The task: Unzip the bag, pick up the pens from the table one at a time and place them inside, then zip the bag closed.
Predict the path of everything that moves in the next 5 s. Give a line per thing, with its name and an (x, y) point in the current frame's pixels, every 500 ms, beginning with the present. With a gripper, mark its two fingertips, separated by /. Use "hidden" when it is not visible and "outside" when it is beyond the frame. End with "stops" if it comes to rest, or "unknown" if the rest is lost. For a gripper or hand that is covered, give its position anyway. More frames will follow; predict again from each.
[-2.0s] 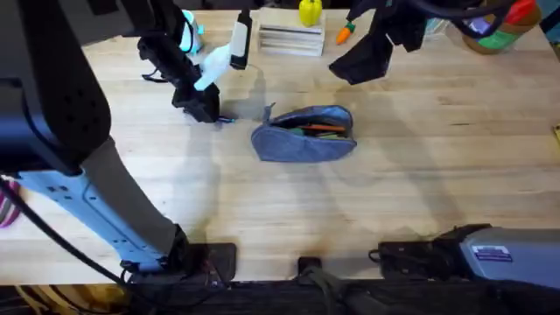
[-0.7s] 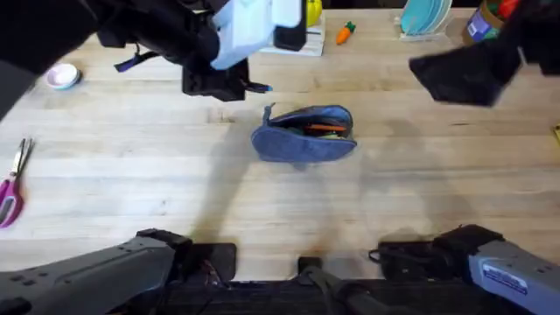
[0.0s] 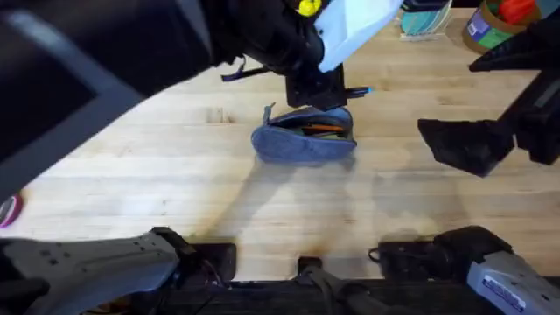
dark pen with blue tip: (342, 94) (331, 124) hidden hidden hidden hidden hidden hidden hidden hidden hidden
robot's left gripper: (347, 92)/(347, 93) (338, 123)/(338, 123) (312, 131)/(312, 131) (303, 109)/(321, 144) (299, 97)/(318, 135) (235, 90)/(253, 135) (198, 99)/(210, 138) (217, 105)/(212, 147) (229, 113)/(222, 146) (218, 108)/(215, 140) (219, 108)/(215, 140)
robot's right gripper: (421, 116)/(470, 65) (423, 100)/(478, 46) (418, 101)/(470, 49) (415, 101)/(465, 51) (411, 107)/(458, 56) (394, 111)/(433, 66) (321, 106)/(352, 73) (294, 89)/(331, 77) (250, 98)/(285, 88) (244, 119)/(277, 111) (256, 119)/(257, 118)

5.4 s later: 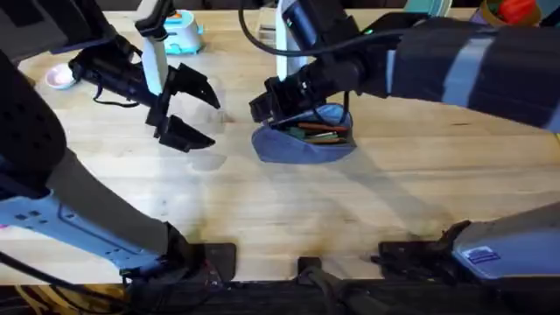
robot's left gripper: (220, 105)/(217, 137) (231, 99)/(228, 132) (269, 106)/(262, 138) (276, 121)/(276, 121) (278, 118)/(278, 118) (277, 120)/(277, 120) (277, 120)/(277, 120) (280, 109)/(276, 130) (259, 102)/(255, 130) (212, 87)/(209, 124) (207, 87)/(205, 125)
robot's right gripper: (257, 115)/(257, 115) (259, 109)/(259, 109) (261, 108)/(261, 108) (262, 106)/(262, 106) (294, 99)/(294, 99) (352, 90)/(353, 90) (343, 70)/(370, 77) (332, 67)/(364, 82) (285, 87)/(320, 89) (269, 110)/(303, 110) (273, 116)/(287, 117)

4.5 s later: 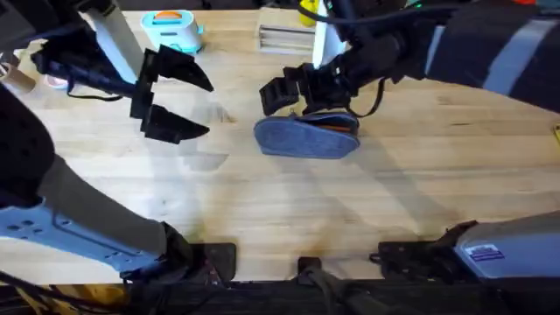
blue-grey zippered pencil bag: (307, 136) (307, 137) (307, 137) (309, 135) (309, 134) (309, 134) (312, 131) (317, 129) (317, 129) (316, 122) (314, 123)
robot's left gripper: (212, 87)/(209, 124) (207, 87)/(205, 125) (207, 87)/(205, 125) (209, 87)/(206, 125) (263, 97)/(255, 129) (280, 101)/(276, 124) (280, 109)/(280, 109) (285, 108)/(285, 108) (283, 110)/(283, 110) stops
robot's right gripper: (269, 110)/(303, 110) (273, 116)/(287, 117) (281, 116)/(281, 116) (285, 109)/(285, 109) (285, 108)/(285, 108) (285, 108)/(285, 108) (290, 103)/(290, 103) (320, 95)/(320, 95) (350, 98)/(350, 98) (380, 97)/(380, 97) (385, 105)/(390, 107)

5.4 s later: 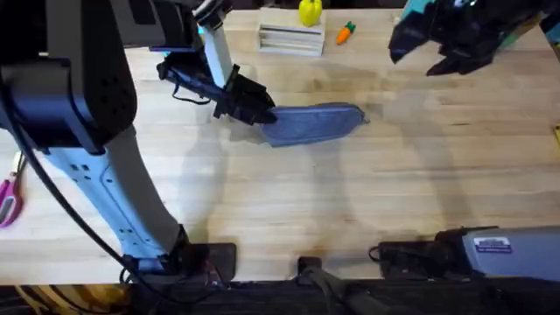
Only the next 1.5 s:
robot's left gripper: (278, 113)/(278, 113) (281, 103)/(276, 125) (280, 100)/(275, 128) (228, 57)/(231, 102)
robot's right gripper: (398, 56)/(433, 68) (392, 44)/(438, 59) (396, 40)/(444, 50) (426, 20)/(483, 26)

